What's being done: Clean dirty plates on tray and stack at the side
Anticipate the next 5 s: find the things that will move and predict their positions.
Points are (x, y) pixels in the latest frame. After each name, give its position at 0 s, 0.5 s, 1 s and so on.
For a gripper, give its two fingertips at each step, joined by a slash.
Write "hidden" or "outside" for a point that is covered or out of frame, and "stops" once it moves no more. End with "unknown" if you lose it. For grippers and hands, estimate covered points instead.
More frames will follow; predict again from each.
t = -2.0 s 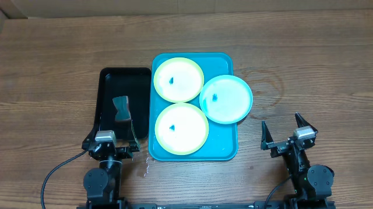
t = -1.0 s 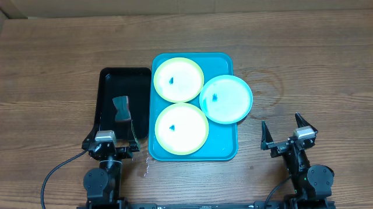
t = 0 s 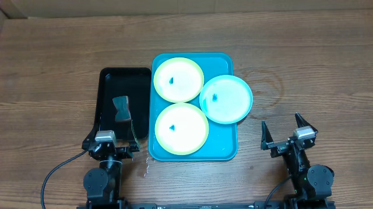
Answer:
robot's left gripper: (98, 124)/(129, 122) (98, 124)/(129, 122) (98, 124)/(129, 122) (98, 124)/(129, 122) (98, 124)/(129, 122) (100, 122)/(132, 123) (91, 114)/(127, 112) (108, 121)/(139, 114) (121, 121)/(127, 119) (111, 119)/(125, 115) (108, 119)/(124, 114)
robot's right gripper: (264, 121)/(295, 114) (264, 121)/(295, 114) (264, 121)/(295, 114) (264, 121)/(295, 114) (263, 121)/(293, 113) (274, 119)/(305, 113) (274, 105)/(306, 107) (249, 95)/(267, 101) (227, 104)/(245, 108) (203, 115)/(216, 115) (205, 121)/(215, 121)

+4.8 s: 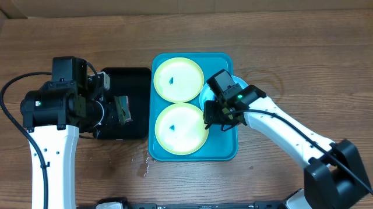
robot's left gripper: (110, 119)/(125, 114) (106, 119)/(123, 114) (106, 119)/(123, 113) (106, 119)/(123, 113) (107, 118)/(122, 114) (107, 118)/(122, 114) (103, 120)/(117, 114) (111, 116)/(119, 113) (114, 107)/(119, 105) (117, 107)/(124, 105) (120, 111)/(126, 110)
robot's right gripper: (205, 118)/(217, 118) (201, 124)/(210, 124) (202, 123)/(210, 123) (207, 127)/(211, 127) stops

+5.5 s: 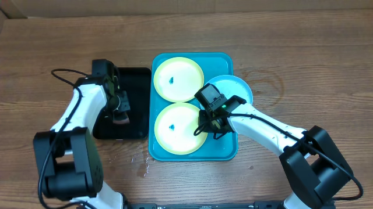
green and pink sponge: (121, 112) (119, 103) (125, 109) (126, 110) (125, 107) (123, 105) (122, 104) (120, 103) (119, 102) (122, 100) (135, 98)
robot's left gripper: (120, 112)/(120, 112) (119, 101)/(119, 101) (123, 107)/(129, 107) (122, 107)/(130, 107) (128, 108)/(128, 108) (123, 99)/(123, 99) (118, 101)/(119, 101) (119, 101)/(119, 101) (119, 101)/(119, 101) (120, 100)/(120, 100) (127, 96)/(127, 96)

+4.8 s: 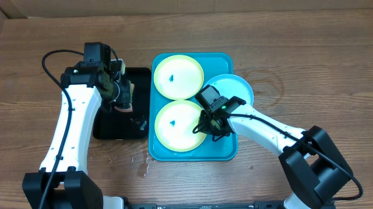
green and pink sponge: (125, 98) (149, 99) (175, 114) (178, 107) (181, 109) (181, 115) (179, 117) (176, 119) (175, 120) stops
robot's left gripper: (124, 98)/(124, 98) (148, 99)/(148, 99) (172, 115)/(172, 115) (175, 108)/(175, 108) (178, 109)/(178, 109) (179, 115)/(179, 115) (175, 115)/(175, 115) (175, 117)/(175, 117) (176, 117)/(176, 117) (175, 118)/(175, 118) (174, 120)/(174, 120)

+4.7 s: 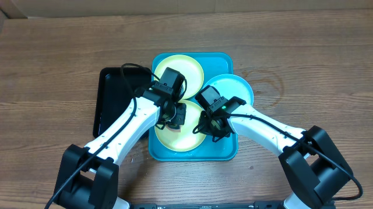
green and pink sponge: (174, 121) (172, 121) (170, 122) (171, 123) (170, 124) (171, 125) (176, 122) (184, 117) (177, 120) (172, 121) (171, 122)
robot's left gripper: (175, 119)/(175, 119) (173, 120)/(173, 120) (171, 120)/(171, 120) (171, 121)/(172, 121) (170, 120)/(170, 120) (171, 123)/(171, 123) (176, 126)/(176, 126) (183, 116)/(183, 116) (175, 118)/(175, 118) (175, 118)/(175, 118) (170, 121)/(170, 121)

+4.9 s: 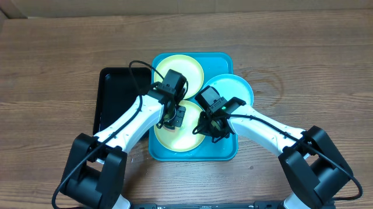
green and pink sponge: (170, 122) (173, 120) (175, 119) (176, 118) (175, 121) (178, 116) (168, 123) (167, 121) (169, 116) (169, 123) (182, 121)
robot's left gripper: (172, 119)/(172, 119) (171, 124)/(171, 124) (188, 125)/(188, 125) (176, 116)/(176, 117) (178, 123)/(178, 123) (177, 116)/(177, 116) (167, 123)/(167, 123) (179, 123)/(179, 123) (170, 114)/(171, 114) (168, 123)/(168, 123) (186, 128)/(187, 128)

